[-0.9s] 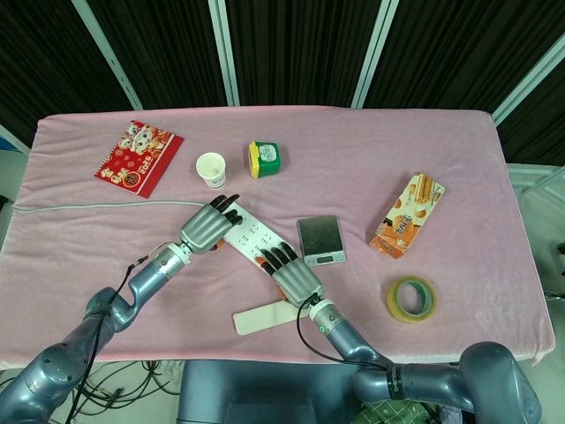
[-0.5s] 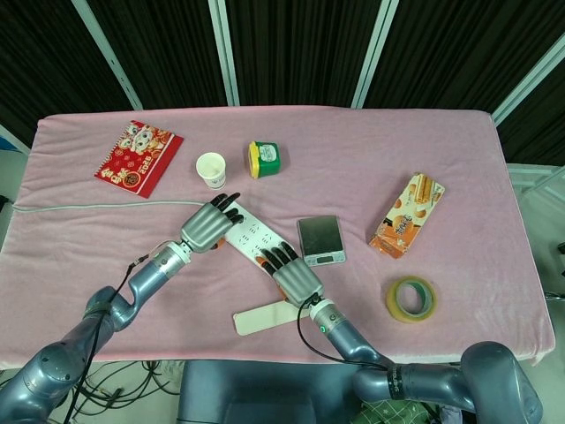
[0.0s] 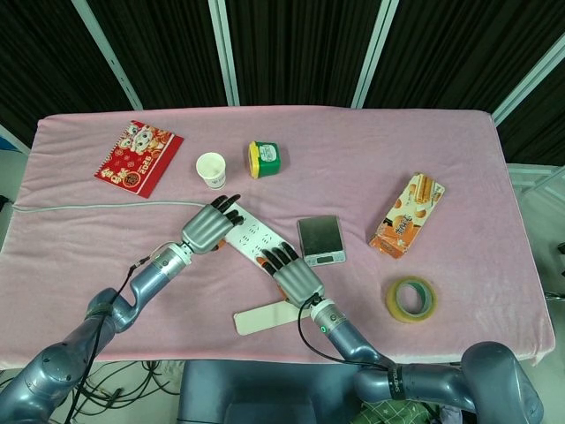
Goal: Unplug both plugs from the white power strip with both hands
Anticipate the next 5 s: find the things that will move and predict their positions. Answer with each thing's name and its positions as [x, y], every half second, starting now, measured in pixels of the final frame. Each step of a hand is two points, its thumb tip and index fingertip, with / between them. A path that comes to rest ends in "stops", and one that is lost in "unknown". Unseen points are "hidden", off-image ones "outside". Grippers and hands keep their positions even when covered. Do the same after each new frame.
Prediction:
white charger plug: hidden hidden hidden hidden hidden hidden [228, 224] [228, 223] [231, 223] [231, 221] [207, 227]
left hand: [224, 240]/[244, 219] [225, 241]/[245, 221] [226, 241]/[245, 221] [227, 241]/[244, 222] [228, 240]/[244, 222] [228, 239]/[244, 222] [228, 239]/[243, 221] [228, 240]/[242, 220] [230, 238]/[245, 219] [231, 233]/[245, 213] [209, 243]/[221, 218]
right hand: [278, 284]/[257, 258] [278, 284]/[257, 258] [279, 284]/[258, 257] [280, 284]/[259, 257] [281, 284]/[260, 256] [281, 284]/[260, 256] [282, 284]/[260, 257] [282, 284]/[260, 258] [282, 284]/[261, 258] [287, 275]/[266, 247] [314, 245]/[298, 216]

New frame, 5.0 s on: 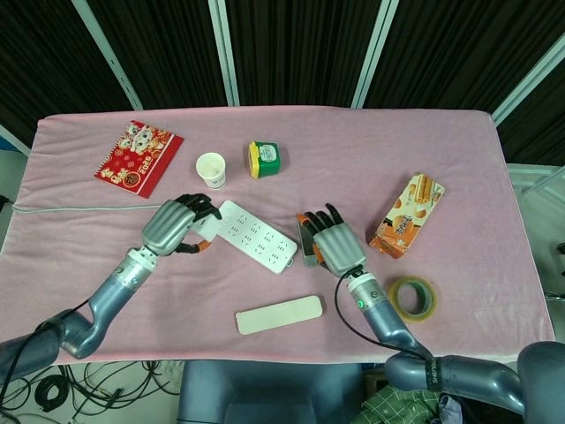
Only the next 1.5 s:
white charger plug: [207, 227] [158, 263] [166, 270] [165, 266]
left hand: [209, 243]/[221, 218] [160, 278]/[171, 254] [163, 286]/[175, 254] [155, 281]/[163, 234]
right hand: [314, 245]/[298, 216] [392, 247]/[378, 214] [437, 259]/[429, 217] [469, 260]/[469, 212]

